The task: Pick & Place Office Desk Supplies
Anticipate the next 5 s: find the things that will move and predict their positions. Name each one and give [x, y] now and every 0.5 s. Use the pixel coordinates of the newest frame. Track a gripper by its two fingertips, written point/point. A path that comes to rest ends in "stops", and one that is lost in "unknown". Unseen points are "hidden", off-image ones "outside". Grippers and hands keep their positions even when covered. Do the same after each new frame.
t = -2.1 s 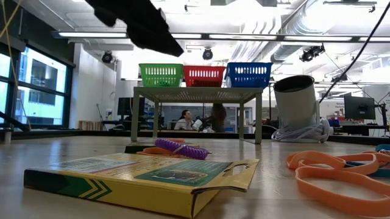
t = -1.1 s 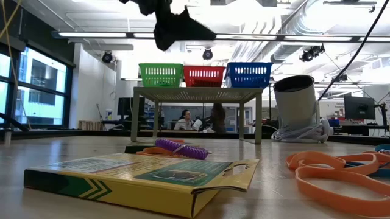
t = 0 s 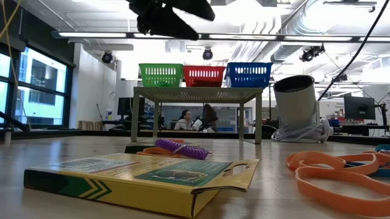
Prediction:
robot's left gripper: [201, 24]/[218, 3] [177, 48]/[179, 40] [151, 94]/[148, 99] [142, 107]/[138, 106] [141, 106]/[135, 108] [143, 107]/[142, 106] [144, 104]/[142, 105] [144, 99]/[143, 99] [142, 102]/[144, 96] [141, 107]/[132, 108] [145, 122]/[139, 128]
robot's right gripper: outside outside outside outside [268, 1]/[268, 9] stops

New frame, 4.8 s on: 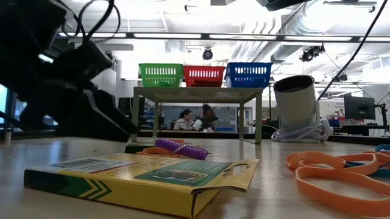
yellow and green crayon box: [165, 148] [167, 148] [171, 148] [172, 148] [174, 147] [175, 146] [174, 145] [172, 143] [175, 136] [177, 132] [177, 133]
robot's left gripper: [140, 118]/[131, 123] [147, 131]/[142, 140] [152, 121]/[146, 130] [149, 129]/[149, 136] [148, 137]/[149, 144] [146, 141]/[146, 146] [148, 136]/[148, 137] [147, 133]/[147, 133] [151, 116]/[151, 116] [153, 108]/[153, 108] [153, 108]/[153, 108]
robot's right gripper: [268, 1]/[268, 9] [270, 1]/[269, 10] [270, 1]/[269, 10] [270, 1]/[269, 10] [270, 1]/[269, 10] [270, 1]/[269, 10] [270, 2]/[269, 10] [270, 2]/[269, 10] [269, 11]/[267, 21] [242, 75]/[239, 74] [213, 119]/[209, 102]

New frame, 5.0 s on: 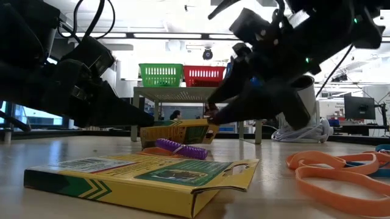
yellow and green crayon box: [177, 133] [176, 134] [176, 134] [175, 134] [183, 126] [194, 116] [200, 61] [201, 30] [203, 41] [207, 53] [207, 60]
robot's right gripper: [213, 119]/[209, 102] [198, 126]/[196, 109] [194, 142]/[191, 129] [189, 136]/[188, 128] [189, 133]/[189, 132] [200, 127]/[200, 126] [219, 57]/[219, 56] [209, 12]/[209, 11] [221, 44]/[222, 44] [214, 49]/[214, 48] [214, 50]/[214, 50]

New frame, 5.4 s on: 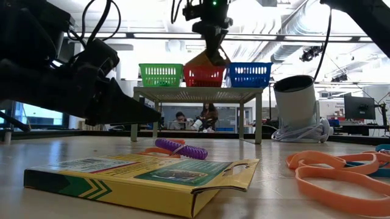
yellow and green crayon box: [206, 65] [204, 74] stops
robot's left gripper: [158, 108]/[160, 105] [158, 108]/[160, 105] [158, 108]/[160, 105] [158, 109]/[159, 107] [158, 112]/[158, 107] [158, 113]/[158, 108] [163, 109]/[160, 103] [163, 116]/[160, 112] [159, 114]/[160, 112] [174, 122]/[175, 123] [181, 125]/[183, 128]
robot's right gripper: [213, 56]/[214, 55] [207, 64]/[213, 60] [203, 50]/[211, 40] [195, 6]/[207, 1] outside outside/[314, 8] [305, 51]/[309, 61] [305, 49]/[307, 60] [303, 51]/[306, 61] [296, 59]/[301, 67] [295, 64]/[300, 71]

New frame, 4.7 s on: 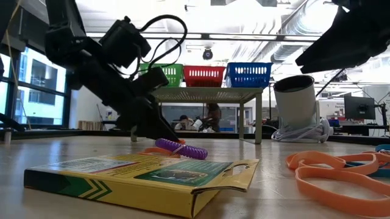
orange coil keychain: [172, 142] [174, 142] [170, 142] [165, 142] [160, 136] [177, 88] [198, 30] hidden hidden [217, 3] [218, 3]
robot's left gripper: [180, 127]/[180, 130] [179, 125]/[184, 127] [169, 136]/[173, 138] [152, 152]/[152, 153] [152, 140]/[152, 141] [182, 76]/[182, 76] outside outside outside outside outside
robot's right gripper: [295, 63]/[300, 70] [295, 64]/[300, 71] [294, 64]/[299, 71] [294, 64]/[299, 71] [295, 64]/[299, 71] [293, 61]/[298, 68] [290, 26]/[286, 47] outside outside [259, 0]/[244, 11] outside

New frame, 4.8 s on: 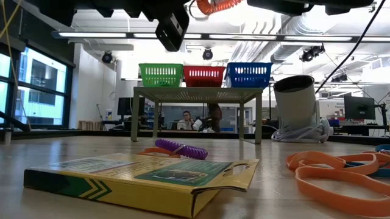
orange coil keychain: [218, 2] [219, 4] [219, 8] [219, 10] [214, 10] [210, 10] [210, 13] [212, 16] [243, 32] [251, 11] [242, 13]
robot's left gripper: outside outside outside outside outside outside outside outside outside [221, 9]/outside [216, 18]/outside
robot's right gripper: outside/[248, 1] outside outside outside [232, 0]/[227, 1] [231, 3]/[230, 3] [231, 5]/[231, 5] [232, 11]/[232, 11] [267, 37]/[267, 37] outside outside

